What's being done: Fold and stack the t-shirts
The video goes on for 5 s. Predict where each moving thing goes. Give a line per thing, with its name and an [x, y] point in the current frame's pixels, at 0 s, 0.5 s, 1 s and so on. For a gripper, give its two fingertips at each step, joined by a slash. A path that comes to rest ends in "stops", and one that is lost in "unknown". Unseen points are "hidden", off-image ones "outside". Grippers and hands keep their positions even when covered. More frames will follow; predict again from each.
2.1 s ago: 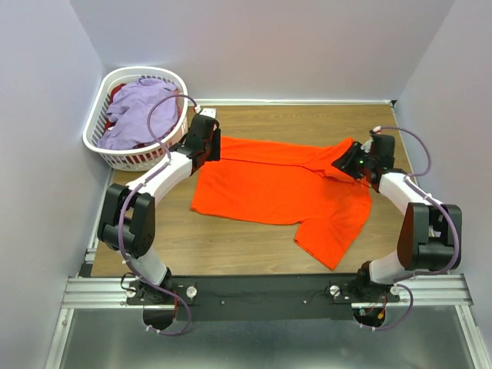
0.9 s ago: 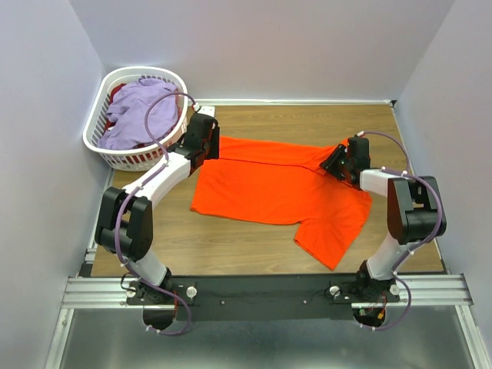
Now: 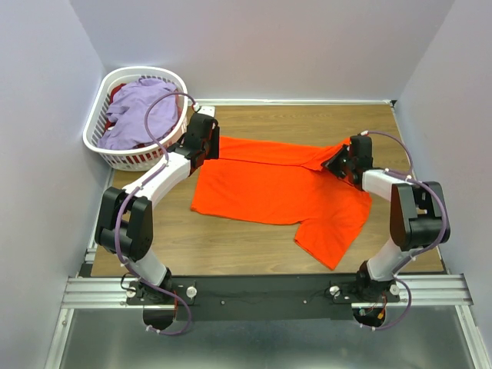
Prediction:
robot's right gripper: [323, 164]/[323, 164] [312, 173]/[312, 173] [308, 175]/[312, 178] [335, 173]/[341, 178] [338, 184]/[342, 188] [337, 184]/[340, 187] [340, 185]/[340, 185] [343, 190]/[343, 190] [349, 190]/[349, 190] [347, 200]/[347, 200] [331, 178]/[336, 181]

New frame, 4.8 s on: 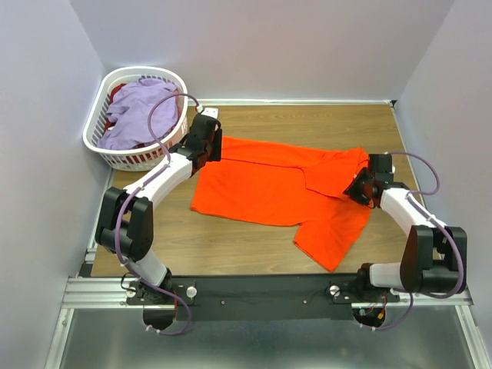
robot's left gripper: [203, 150]/[216, 152] [203, 150]/[216, 152] [203, 150]/[216, 152] [203, 150]/[216, 152] [202, 151]/[216, 152] [203, 149]/[216, 151] [213, 135]/[225, 136] [211, 146]/[223, 146] [213, 149]/[225, 150] stops
robot's right gripper: [344, 192]/[350, 196] [311, 181]/[316, 182] [305, 186]/[310, 186] [309, 184]/[310, 185] [309, 183]/[309, 183] [316, 177]/[321, 178] [361, 153]/[364, 157] [362, 151]/[363, 152] [377, 157]/[377, 157] [372, 147]/[373, 151] [361, 149]/[364, 153]

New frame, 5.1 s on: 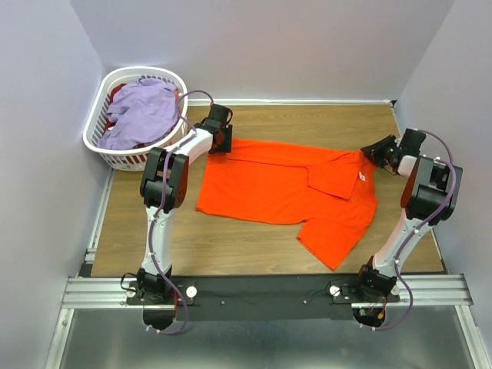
robot's left gripper: [213, 149]/[225, 150] [213, 149]/[225, 150] [213, 149]/[225, 150] [213, 149]/[225, 150] [212, 140]/[226, 141] [211, 141]/[225, 141] [213, 142]/[227, 142] [285, 163]/[299, 167] [309, 173]/[321, 175] [312, 173]/[322, 175] [310, 176]/[319, 178]
robot's right gripper: [362, 150]/[364, 154] [363, 151]/[366, 156] [373, 154]/[373, 154] [373, 155]/[374, 157] [370, 140]/[373, 144] [362, 159]/[363, 161] [363, 156]/[366, 160] [354, 187]/[360, 195] [348, 193]/[353, 200] [348, 194]/[350, 197] [348, 195]/[348, 195]

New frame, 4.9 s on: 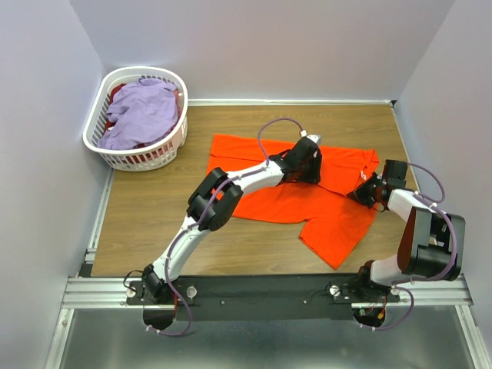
orange t-shirt: [296, 192] [296, 192] [296, 192] [296, 192] [296, 192] [296, 192] [297, 191] [299, 187] [304, 175] stops
robot's left gripper: [309, 177]/[319, 179] [312, 176]/[318, 177] [313, 177]/[313, 177] [313, 177]/[313, 177] [314, 178]/[314, 178] [305, 174]/[312, 176] [229, 137]/[235, 136] [222, 145]/[227, 144] [222, 136]/[227, 135] [207, 135]/[215, 134] [188, 174]/[204, 173]
robot's right gripper: [349, 195]/[349, 195] [348, 195]/[348, 195] [348, 194]/[348, 194] [352, 187]/[352, 187] [352, 194]/[352, 194] [355, 183]/[358, 187] [355, 170]/[358, 173] [361, 165]/[363, 169] [361, 146]/[364, 151] [381, 136]/[390, 147] [376, 193]/[384, 203]

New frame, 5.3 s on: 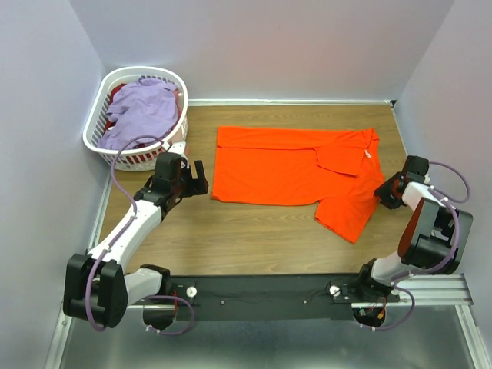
robot's left gripper: [185, 185]/[207, 183] [187, 191]/[208, 188] [204, 199]/[218, 198] [206, 194]/[217, 192] [207, 198]/[216, 196] [211, 196]/[211, 196] [203, 196]/[203, 196] [206, 175]/[206, 175] [205, 168]/[205, 168] [207, 162]/[207, 162] [207, 163]/[207, 163]
robot's right gripper: [376, 195]/[381, 201] [375, 199]/[375, 199] [374, 199]/[374, 199] [370, 198]/[370, 198] [369, 197]/[369, 197] [370, 196]/[370, 196] [373, 200]/[373, 200] [376, 195]/[376, 195] [377, 186]/[377, 186] [374, 183]/[374, 183] [373, 183]/[373, 183]

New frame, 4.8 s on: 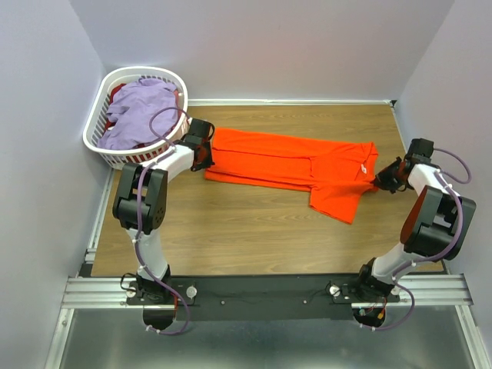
orange t-shirt: [300, 167] [300, 167] [300, 166] [300, 166] [300, 165] [300, 165] [300, 165] [300, 164] [299, 164] [296, 162] [292, 159]
robot's left gripper: [206, 165]/[206, 165] [207, 161]/[207, 161] [208, 158]/[208, 158] [209, 161]/[209, 161] [208, 161]/[208, 161] [203, 162]/[211, 161] [193, 148]/[215, 146] [180, 148]/[205, 147] [178, 150]/[203, 149] [178, 152]/[203, 151] [179, 154]/[204, 153]
robot's right gripper: [373, 183]/[373, 183] [373, 182]/[373, 182] [374, 182]/[374, 182] [373, 183]/[373, 183] [374, 176]/[374, 176] [375, 170]/[381, 178] [353, 175]/[366, 186] [337, 204]/[348, 210] [342, 205]/[343, 206] [345, 179]/[345, 179] [339, 150]/[339, 150]

